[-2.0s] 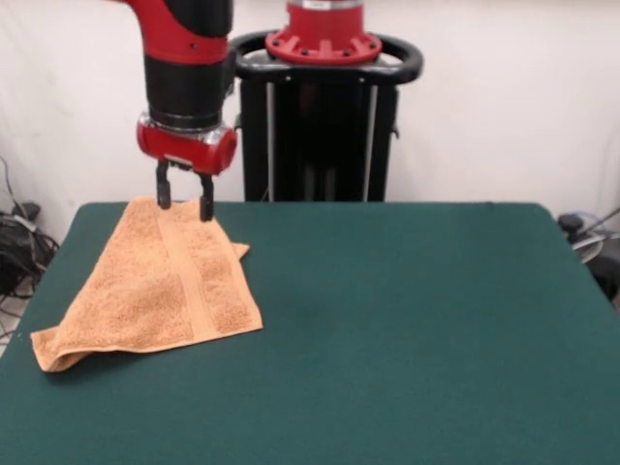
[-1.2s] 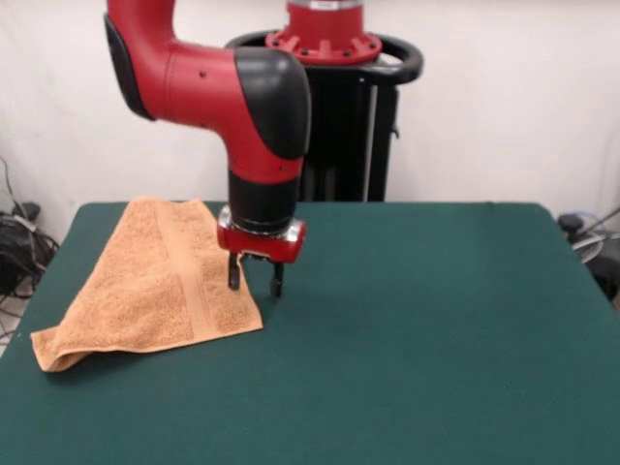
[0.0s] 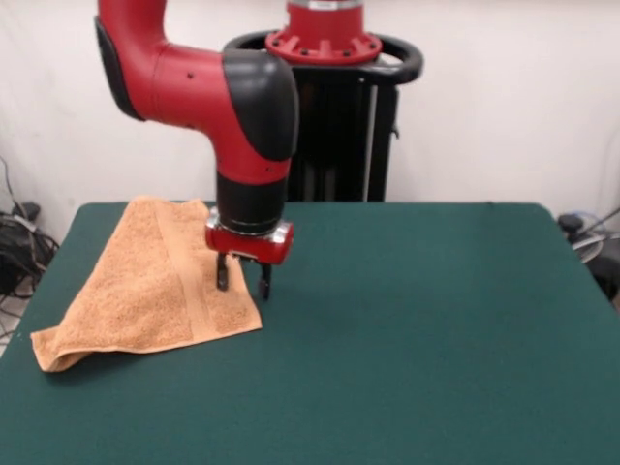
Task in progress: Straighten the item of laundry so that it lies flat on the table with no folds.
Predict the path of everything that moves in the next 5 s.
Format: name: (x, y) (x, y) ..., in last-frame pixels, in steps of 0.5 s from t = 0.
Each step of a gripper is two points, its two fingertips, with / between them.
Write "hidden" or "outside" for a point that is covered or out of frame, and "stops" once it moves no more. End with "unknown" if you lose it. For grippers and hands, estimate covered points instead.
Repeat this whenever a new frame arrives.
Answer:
orange towel: (157, 285) (142, 280) stops
gripper: (262, 295)/(235, 289) (213, 288)/(186, 280) (191, 295)/(164, 286) (200, 301)/(171, 292) (203, 302)/(174, 293) (174, 296)/(147, 287) (167, 308)/(138, 298) (182, 341)/(152, 329) (181, 355)/(152, 342) (179, 354)/(149, 340) (174, 344)/(146, 331)

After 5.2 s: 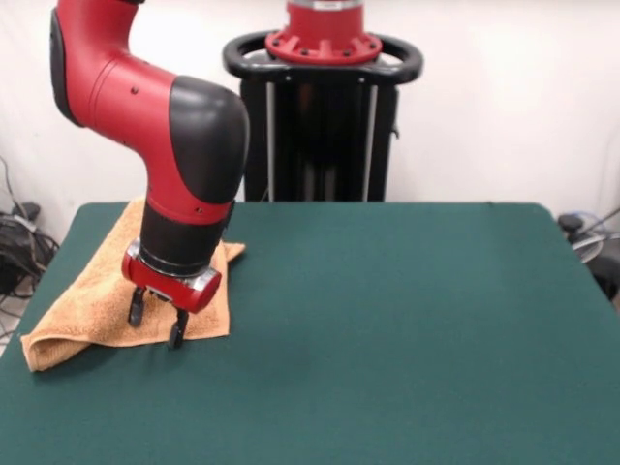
gripper: (173, 341)/(145, 327) (173, 342)/(145, 329) (174, 342)/(146, 329) (165, 337)/(164, 337) (164, 338)/(164, 338) (165, 338)/(165, 338) (173, 337)/(173, 337) stops

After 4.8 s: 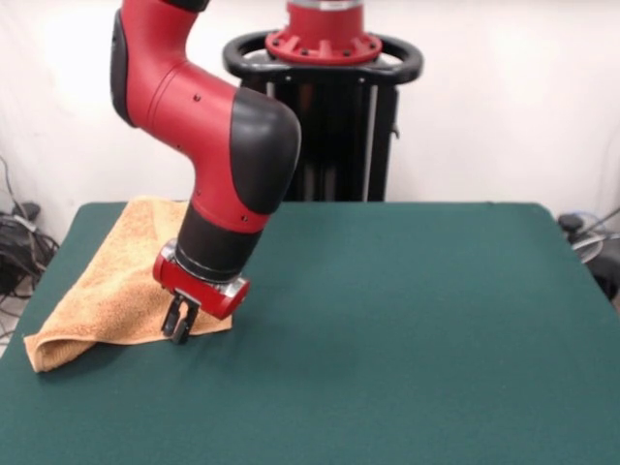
gripper: (178, 337)/(178, 337) (175, 339)/(175, 339) (173, 342)/(173, 342) (173, 342)/(173, 342) (172, 343)/(172, 343) (180, 346)/(180, 346) (215, 373)/(215, 373) (228, 383)/(228, 383) (237, 387)/(209, 369) (225, 369)/(196, 350) (236, 343)/(207, 326)

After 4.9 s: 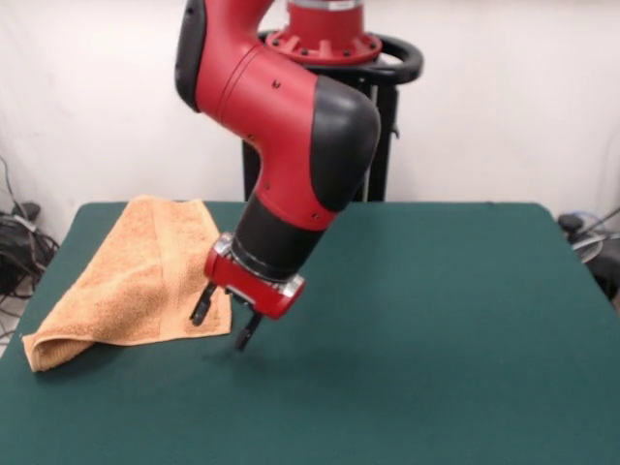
gripper: (235, 343)/(206, 326) (278, 345)/(249, 329) (256, 345)/(228, 329) (215, 342)/(188, 325) (216, 344)/(189, 327) (215, 343)/(188, 326) (213, 341)/(187, 323) (213, 340)/(187, 321) (208, 326)/(182, 307) (206, 312)/(179, 291) (209, 307)/(181, 287)

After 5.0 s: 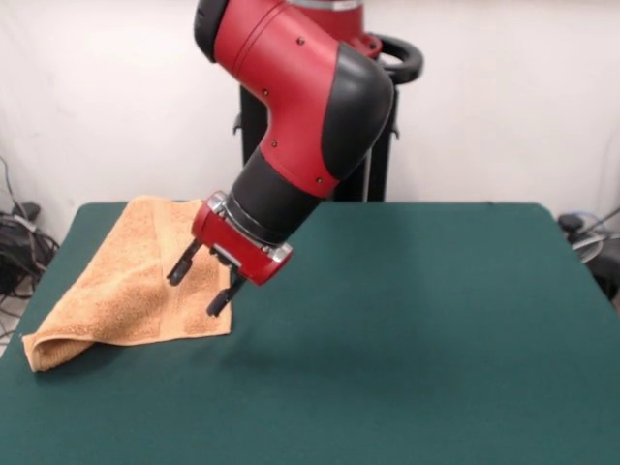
orange towel: (142, 282) (142, 282) (142, 282) (142, 282) (142, 282) (142, 282) (142, 282) (142, 282) (137, 278) (121, 270) (113, 267)
gripper: (209, 307)/(181, 287) (230, 321)/(202, 302) (248, 329)/(222, 313) (267, 328)/(241, 313) (267, 328)/(241, 313) (261, 325)/(235, 311) (250, 323)/(224, 307) (234, 318)/(208, 302) (217, 313)/(191, 297) (167, 296)/(143, 279) (151, 287)/(128, 269)

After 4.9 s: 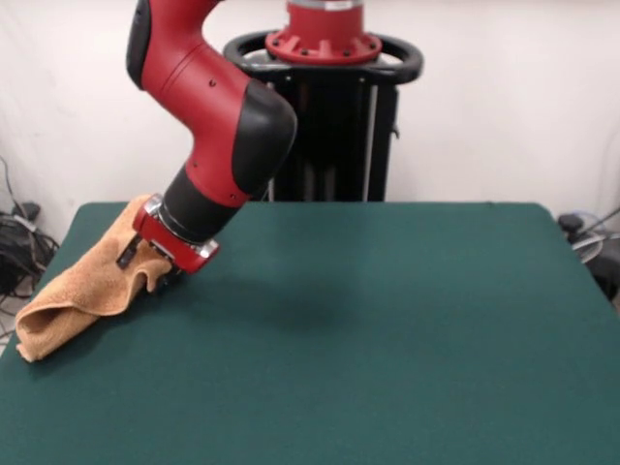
orange towel: (113, 267) (111, 266) (110, 266) (112, 267) (116, 269) (120, 272) (122, 274) (126, 278) (134, 282) (141, 287) (147, 292)
gripper: (153, 288)/(129, 270) (137, 276)/(135, 274) (136, 275)/(136, 275) (137, 276)/(137, 276) (145, 284)/(145, 284) (151, 289)/(151, 289) (156, 296)/(156, 296) (165, 308)/(165, 308) (178, 319)/(178, 319) (189, 327)/(189, 327) (196, 332)/(196, 332)

